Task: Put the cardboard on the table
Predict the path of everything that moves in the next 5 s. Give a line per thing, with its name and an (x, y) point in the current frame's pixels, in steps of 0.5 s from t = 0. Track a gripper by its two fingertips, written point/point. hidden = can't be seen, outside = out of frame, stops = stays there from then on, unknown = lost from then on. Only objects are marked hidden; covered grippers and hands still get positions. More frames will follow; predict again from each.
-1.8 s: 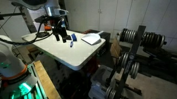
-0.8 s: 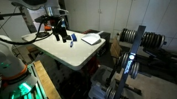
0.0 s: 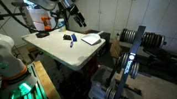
brown paper bag: (116, 51) (116, 51) (116, 51) (116, 51) (116, 51) (116, 51) (116, 51) (116, 51) (116, 50) (115, 50) (115, 47)
gripper: (86, 26)/(82, 27) (90, 27)/(86, 28) (96, 28)/(94, 28) (105, 32)/(103, 32) (111, 34)/(110, 33) (115, 36)/(115, 34) (117, 37)/(116, 34) (117, 37)/(117, 34) (119, 37)/(118, 36) (119, 35)/(119, 35) (118, 31)/(118, 30)

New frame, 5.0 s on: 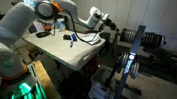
brown paper bag: (115, 47) (113, 40) (103, 35) (94, 32) (92, 32) (89, 33) (81, 35) (78, 39) (79, 41) (79, 42) (82, 42)
gripper: (118, 31)/(118, 30) (117, 24)/(117, 24) (109, 16)/(109, 16) (100, 11)/(100, 11) (97, 12)/(97, 12) (91, 11)/(91, 11) (84, 17)/(84, 17) (84, 26)/(84, 26) (86, 29)/(86, 29) (87, 30)/(86, 30) (89, 22)/(89, 22)

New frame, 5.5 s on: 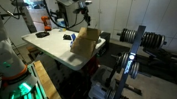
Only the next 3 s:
brown paper bag: (86, 42) (84, 45) (82, 47) (82, 49) (82, 51) (82, 53) (82, 53)
gripper: (90, 25)/(89, 25) (89, 30)/(89, 30) (88, 33)/(87, 33) (87, 33)/(87, 33) (88, 33)/(88, 32) (87, 27)/(85, 24) (81, 19)/(77, 18)

